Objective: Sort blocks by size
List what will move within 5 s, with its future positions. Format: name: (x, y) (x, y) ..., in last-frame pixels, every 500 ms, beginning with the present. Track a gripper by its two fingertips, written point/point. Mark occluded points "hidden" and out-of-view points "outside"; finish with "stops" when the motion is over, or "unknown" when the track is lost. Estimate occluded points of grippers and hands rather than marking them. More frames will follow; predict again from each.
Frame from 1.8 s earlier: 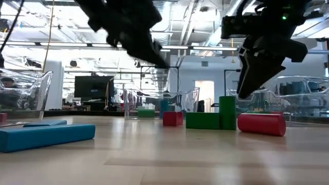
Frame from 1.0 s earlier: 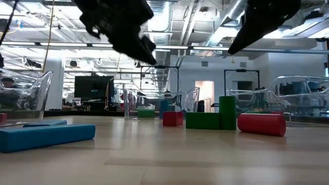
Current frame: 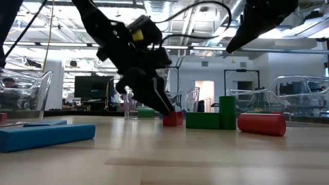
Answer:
red rectangular block: (173, 119) (172, 116) (171, 113) (171, 79) (170, 37) (170, 11) (169, 9) (169, 7) (167, 9) (175, 11) (210, 23)
robot's left gripper: (171, 111)/(166, 113) (172, 118)/(169, 120) (169, 116)/(168, 116) (169, 57)/(168, 56) (165, 0)/outside (165, 1)/outside outside outside outside outside (146, 11)/(138, 2)
robot's right gripper: (226, 51)/(226, 51) (226, 64)/(226, 61) (228, 65)/(228, 62) (220, 52)/(218, 48) (196, 13)/(199, 6) outside outside (170, 7)/(171, 2) (154, 20)/(155, 16) (166, 13)/(166, 11) (202, 28)/(203, 27)

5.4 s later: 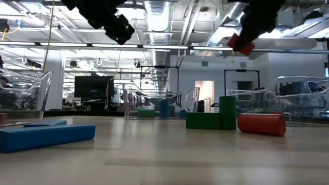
red rectangular block: (241, 44) (249, 55) (256, 66) (262, 83) (268, 103) (268, 106) stops
robot's left gripper: (127, 36)/(118, 28) (117, 50)/(106, 42) (109, 52)/(96, 44) (106, 50)/(92, 42) (106, 50)/(92, 42) (106, 50)/(92, 42) (109, 47)/(95, 39) (109, 47)/(96, 38) (109, 47)/(96, 38) (99, 43)/(83, 32) (83, 48)/(63, 37)
robot's right gripper: (233, 50)/(234, 48) (247, 63)/(248, 62) (252, 70)/(254, 69) (261, 101)/(262, 100) (266, 110)/(268, 109) (263, 107)/(268, 104) (250, 84)/(256, 83) (244, 71)/(248, 73) (240, 46)/(240, 54) (241, 48)/(238, 57) (234, 50)/(228, 60)

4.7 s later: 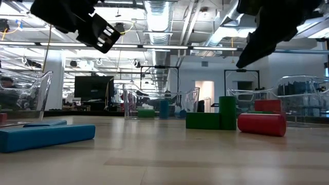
flat blue block: (45, 125) (45, 125) (45, 125) (45, 126) (44, 127) (48, 127) (56, 125) (72, 114) (90, 98) (113, 59) (117, 22)
robot's left gripper: (92, 41)/(74, 30) (76, 76)/(55, 68) (71, 104)/(49, 102) (65, 104)/(40, 103) (61, 124)/(35, 125) (63, 128)/(36, 130) (61, 127)/(44, 129) (74, 110)/(58, 111) (90, 96)/(78, 97) (114, 64)/(104, 65) (113, 6)/(104, 1)
robot's right gripper: (240, 59)/(237, 66) (229, 41)/(222, 52) (226, 36)/(219, 47) (226, 36)/(219, 47) (225, 35)/(219, 46) (225, 35)/(219, 46) (225, 35)/(218, 47) (225, 35)/(218, 47) (225, 35)/(219, 47) (225, 35)/(219, 47) (200, 11)/(195, 19)

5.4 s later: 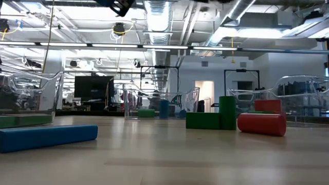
flat blue block: (107, 0) (107, 0) (107, 1) (108, 1) (112, 3) (121, 8) (127, 9) stops
robot's left gripper: outside outside outside (116, 0)/outside (116, 3)/outside outside (111, 15)/(103, 10) (119, 19)/(113, 16) (119, 21)/(109, 14) (126, 28)/(119, 26) (124, 28)/(121, 27)

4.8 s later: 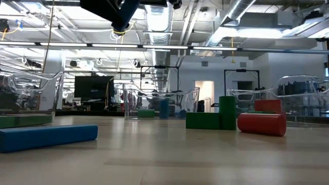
flat blue block: (127, 10) (127, 10) (119, 24) (74, 23) (29, 23) hidden hidden hidden hidden hidden hidden
robot's left gripper: (127, 26)/(123, 25) (123, 28)/(121, 28) (115, 36)/(113, 37) (77, 32)/(73, 32) (16, 33)/(10, 30) outside outside (1, 74)/outside (46, 42)/(29, 36) (78, 12)/outside (89, 22)/(66, 14)
robot's right gripper: outside outside outside/(133, 3) (130, 16)/(139, 19) (139, 33)/(146, 34) (149, 41)/(152, 40) (153, 46)/(155, 47) (153, 40)/(152, 45) (160, 48)/(157, 51) (178, 67)/(173, 68) (202, 59)/(197, 60)

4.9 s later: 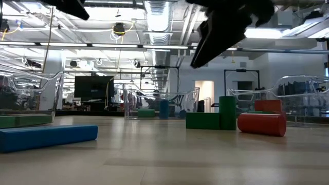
green cylinder: (228, 113) (228, 113) (228, 113) (228, 113) (229, 114) (232, 119) (237, 121) (236, 118) (226, 110) (220, 105) hidden
green rectangular block: (203, 121) (203, 121) (203, 121) (203, 121) (202, 121) (200, 121) (192, 120) (188, 120) stops
red cylinder: (262, 124) (262, 124) (262, 124) (262, 124) (263, 125) (267, 125) (281, 126) (288, 127) stops
robot's left gripper: (86, 16)/(63, 6) (106, 36)/(86, 33) (122, 52)/(108, 51) (128, 49)/(114, 47) (129, 49)/(116, 47) (130, 48)/(117, 46) (129, 47)/(116, 45) (130, 46)/(117, 44) (131, 45)/(118, 42) (134, 40)/(122, 38) (141, 32)/(126, 25)
robot's right gripper: (196, 65)/(192, 66) (235, 73)/(229, 73) (232, 90)/(228, 87) (225, 90)/(220, 88) (225, 100)/(221, 98) (222, 99)/(219, 97) (238, 110)/(222, 102) (243, 133)/(224, 123) (236, 126)/(224, 119) (204, 91)/(195, 87) (177, 32)/(169, 30)

